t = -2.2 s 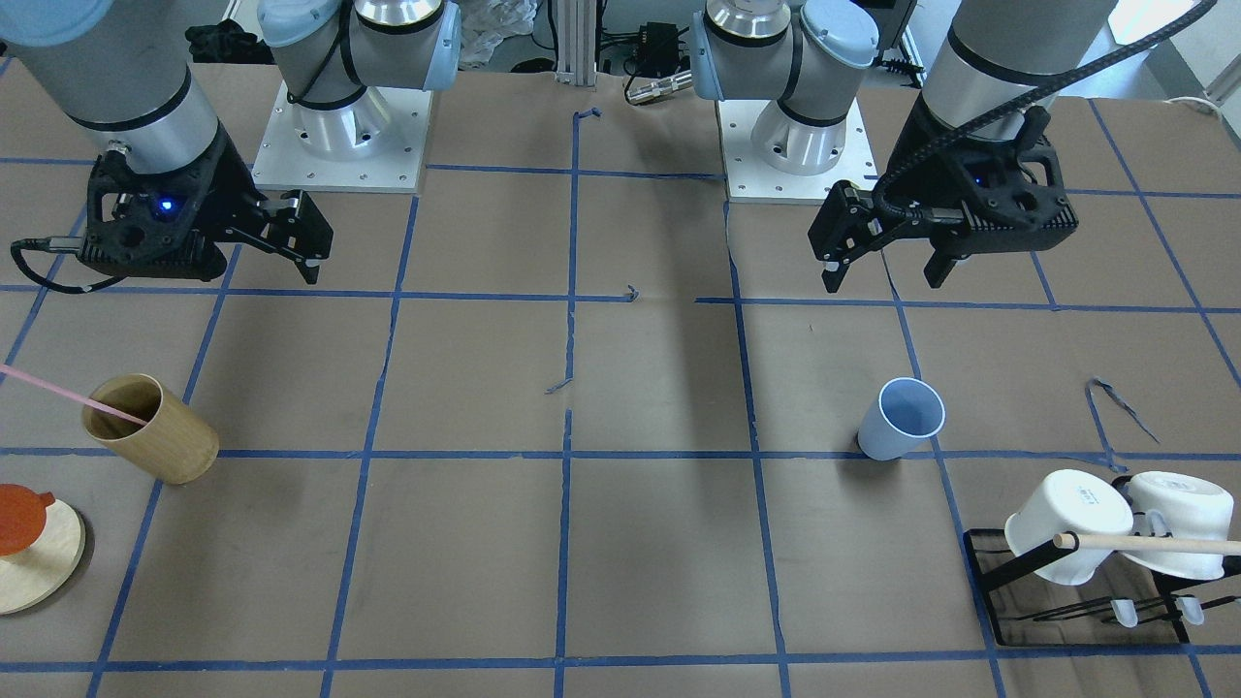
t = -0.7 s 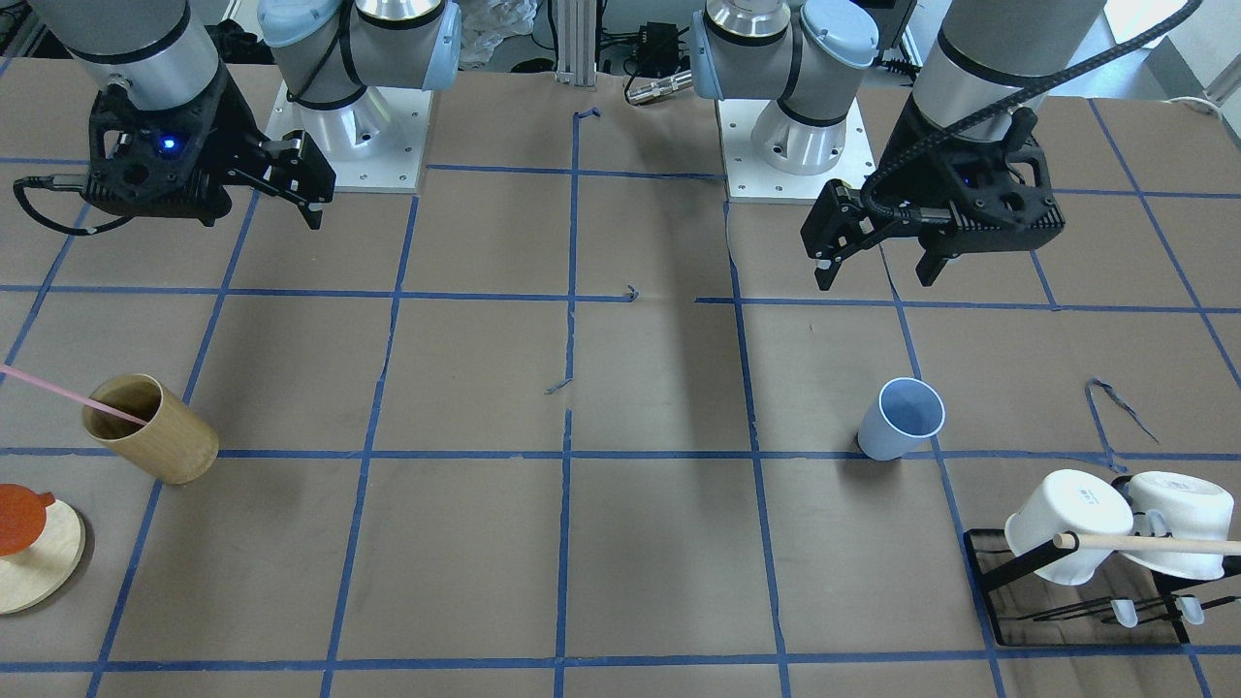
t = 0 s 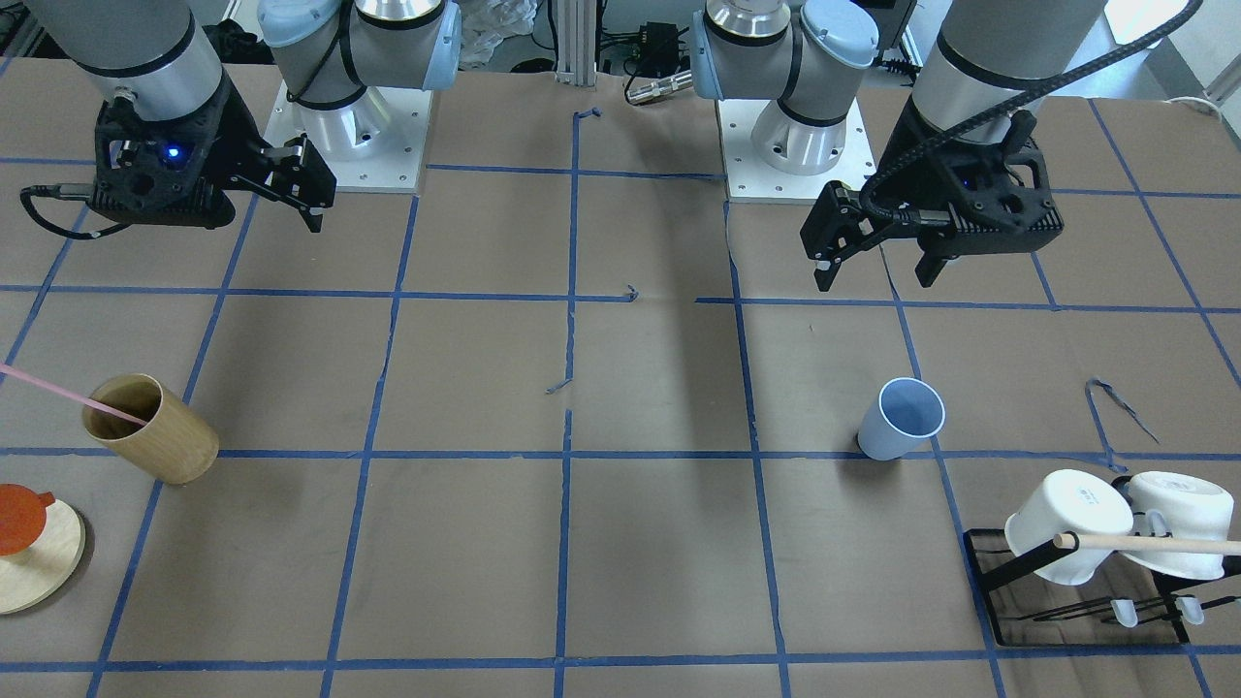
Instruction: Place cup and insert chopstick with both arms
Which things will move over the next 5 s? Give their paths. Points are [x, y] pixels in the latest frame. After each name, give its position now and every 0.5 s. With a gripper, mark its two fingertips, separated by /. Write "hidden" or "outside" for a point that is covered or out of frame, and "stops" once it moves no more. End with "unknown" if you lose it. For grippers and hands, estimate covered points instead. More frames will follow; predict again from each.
light blue cup: [900, 419] [900, 419] [900, 419] [900, 419] [900, 419] [900, 419] [900, 419] [900, 419] [900, 419] [882, 420] [812, 426]
robot's left gripper: [916, 280]/[824, 285] [915, 281]/[823, 286] [915, 281]/[823, 286] [915, 281]/[823, 286] [963, 304]/[875, 306] [1005, 362]/[928, 359] [999, 395]/[923, 390] [999, 408]/[926, 406] [976, 410]/[908, 405] [951, 418]/[907, 413] [917, 418]/[914, 417]
robot's right gripper: [315, 225]/[220, 221] [312, 228]/[217, 224] [314, 227]/[219, 223] [311, 239]/[215, 234] [278, 286]/[185, 267] [172, 320]/[93, 285] [95, 356]/[40, 311] [73, 366]/[21, 325] [46, 374]/[4, 343] [34, 392]/outside [25, 390]/outside

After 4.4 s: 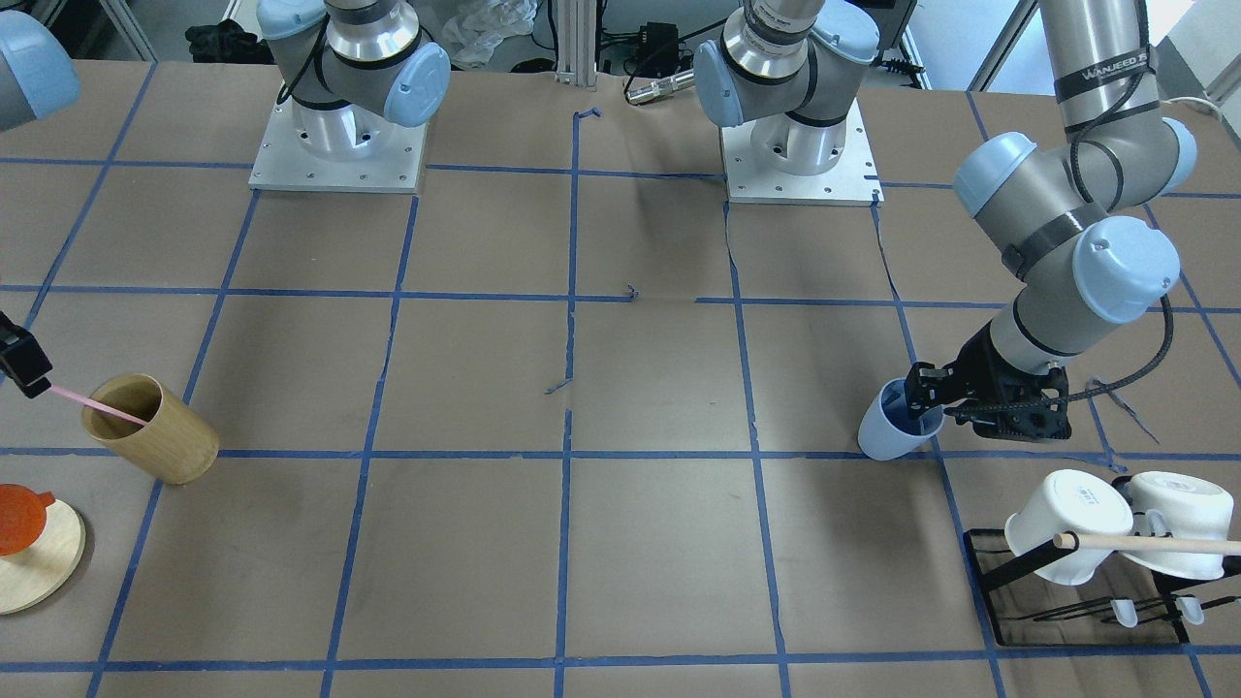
light blue cup: [900, 419] [831, 424] [761, 429] [694, 435] [650, 442] [606, 448] [570, 453] stops
pink chopstick: [70, 394] [71, 391] [73, 388] [74, 386] [74, 385] [75, 384] [78, 382] [90, 374] [205, 386] [328, 403] [453, 422]
bamboo holder cup: [151, 429] [151, 420] [150, 411] stops
robot's left gripper: [958, 416]/[908, 411] [921, 419]/[917, 418] [864, 418]/[860, 418] [726, 430]/[722, 430] [640, 447]/[636, 447] [621, 448]/[618, 449] [604, 448]/[600, 449] [607, 447]/[591, 449] [693, 445]/[621, 446] [891, 393]/[813, 382] [950, 330]/[867, 320]
robot's right gripper: [37, 388]/outside [30, 393]/outside [21, 387]/[5, 376] [4, 386]/outside outside outside outside outside [93, 383]/[83, 378] [303, 398]/[293, 392] [431, 407]/[420, 401]

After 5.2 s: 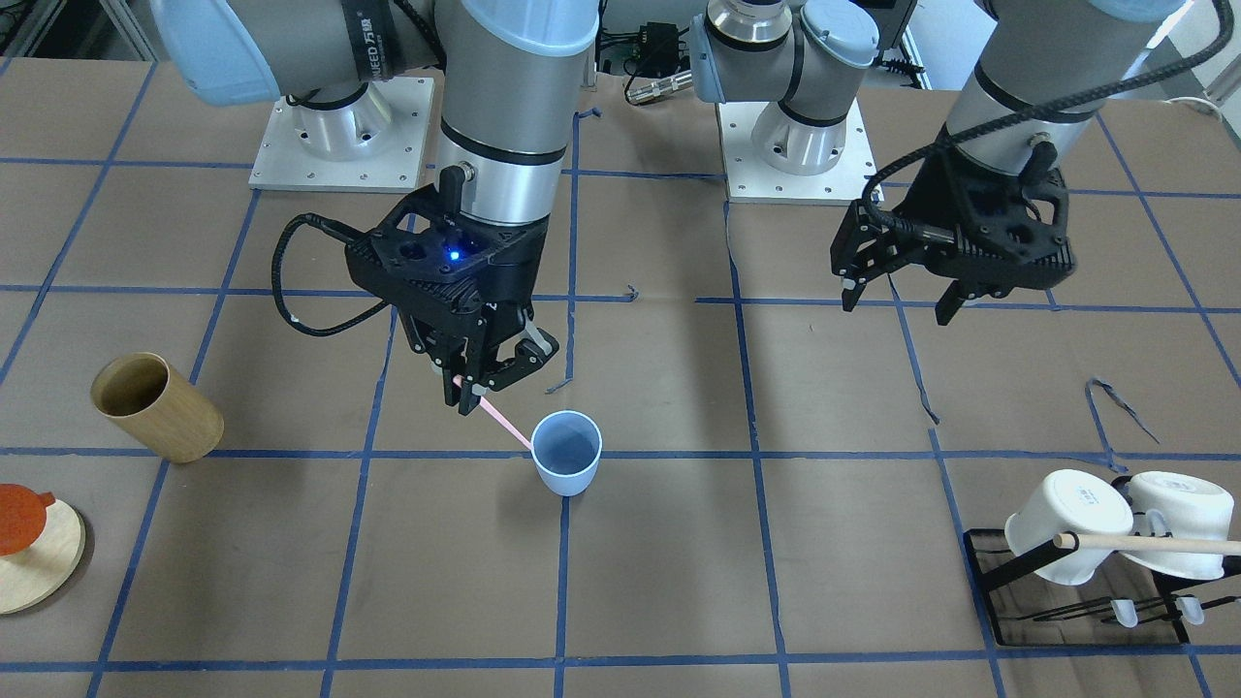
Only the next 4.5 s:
robot's left gripper: [934, 316]/[849, 305] [910, 287]/[819, 277] [907, 280]/[813, 271] stops
robot's right gripper: [462, 406]/[452, 400] [497, 407]/[487, 400] [523, 408]/[505, 397] [508, 411]/[423, 369] [350, 357]/[244, 323] [316, 277]/[202, 284] [277, 241]/[168, 251] [287, 241]/[183, 242] [308, 256]/[209, 252] [324, 256]/[226, 253]

